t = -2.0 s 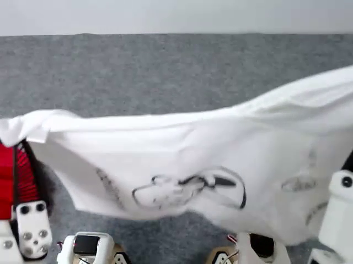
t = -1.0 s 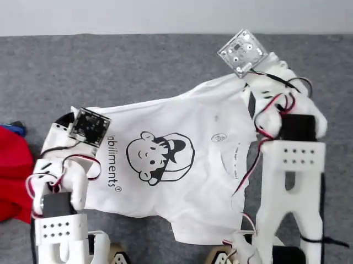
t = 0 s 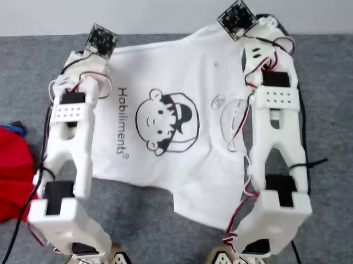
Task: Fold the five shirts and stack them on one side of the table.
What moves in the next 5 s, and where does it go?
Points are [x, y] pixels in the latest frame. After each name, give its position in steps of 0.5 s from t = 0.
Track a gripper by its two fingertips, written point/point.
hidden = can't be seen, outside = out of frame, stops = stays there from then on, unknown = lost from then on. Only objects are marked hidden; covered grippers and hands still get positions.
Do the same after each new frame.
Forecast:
white printed T-shirt: [181, 121] [180, 126] [178, 138] [177, 149] [175, 157] stops
left gripper: [92, 61]/[95, 63] [98, 73]/[102, 75] [98, 98]/[102, 100] [95, 124]/[99, 126] [92, 145]/[97, 146] [93, 144]/[100, 143] [94, 144]/[103, 139] [98, 140]/[106, 136] [104, 135]/[111, 133] [109, 130]/[114, 131] [109, 130]/[114, 131]
right gripper: [254, 26]/[258, 23] [249, 44]/[254, 41] [244, 84]/[249, 81] [239, 125]/[243, 122] [235, 159]/[239, 157] [236, 164]/[242, 161] [238, 170]/[244, 166] [234, 161]/[241, 157] [228, 143]/[234, 140] [223, 128]/[229, 126] [223, 129]/[228, 128]

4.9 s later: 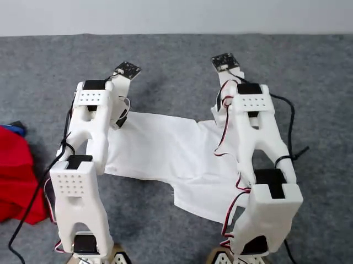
left gripper: [109, 130]/[114, 131] [109, 130]/[114, 131] [99, 134]/[104, 135] [91, 126]/[96, 127] [93, 129]/[98, 130] [87, 126]/[92, 127] [86, 131]/[92, 132] [96, 142]/[102, 144] [131, 148]/[135, 151] [177, 158]/[177, 164] [194, 171]/[193, 179]
right gripper: [223, 128]/[229, 126] [221, 135]/[226, 134] [233, 133]/[238, 131] [225, 124]/[231, 123] [218, 126]/[224, 125] [219, 128]/[224, 127] [219, 143]/[224, 142] [224, 162]/[230, 161] [261, 153]/[266, 151] [298, 151]/[303, 149] [302, 167]/[307, 165]

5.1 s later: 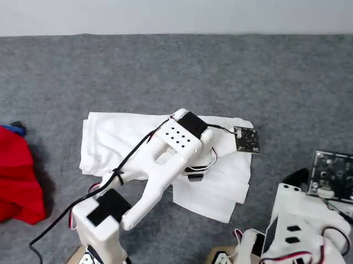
left gripper: [196, 174]/[195, 182] [202, 173]/[201, 181] [200, 174]/[199, 182] [198, 175]/[197, 183] [202, 176]/[201, 182] [206, 177]/[205, 181] [204, 171]/[204, 176] [199, 162]/[198, 167] [194, 153]/[193, 159] [199, 154]/[198, 161] [210, 162]/[209, 169]

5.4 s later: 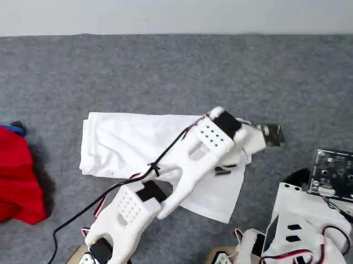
white printed T-shirt: [175, 156] [175, 156] [175, 156] [176, 155] [176, 155] [174, 152] [168, 146] stops
left gripper: [219, 168]/[218, 175] [215, 185]/[214, 193] [211, 202]/[209, 211] [209, 210]/[208, 217] [210, 212]/[209, 216] [216, 198]/[215, 202] [208, 161]/[208, 164] [201, 156]/[201, 160] [193, 142]/[197, 149] [153, 127]/[164, 131] [127, 129]/[141, 133]

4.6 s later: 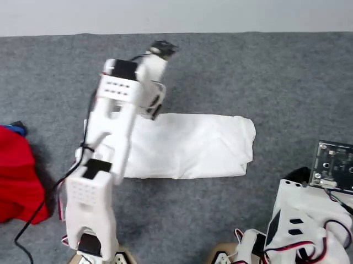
white printed T-shirt: [168, 146] [168, 146] [168, 146] [168, 146] [168, 146] [167, 146] [165, 144] [160, 139] [158, 136] [170, 139] [177, 140]
left gripper: [143, 124]/[156, 128] [123, 131]/[138, 134] [102, 137]/[120, 140] [82, 143]/[102, 147] [85, 150]/[106, 153] [95, 149]/[106, 152] [97, 146]/[101, 148] [93, 136]/[97, 137] [94, 128]/[99, 129] [118, 129]/[122, 131] [139, 133]/[143, 135]
right gripper: [303, 169]/[309, 168] [301, 171]/[306, 170] [298, 173]/[303, 172] [295, 174]/[301, 174] [290, 179]/[295, 179] [287, 175]/[292, 175] [278, 180]/[283, 181] [269, 193]/[275, 194] [263, 202]/[268, 205] stops

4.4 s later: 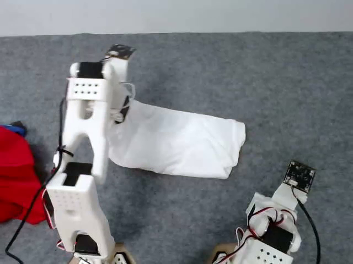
white printed T-shirt: [168, 139] [175, 140] [182, 141] [189, 142] [193, 142] [196, 141] [198, 141] [198, 145] stops
left gripper: [114, 128]/[118, 130] [134, 132]/[139, 134] [155, 136]/[159, 138] [176, 140]/[180, 142] [187, 145]/[191, 147] [198, 146]/[202, 149] [212, 147]/[217, 151] [220, 146]/[226, 151] [201, 131]/[208, 135] [157, 122]/[165, 125] [140, 132]/[148, 135]

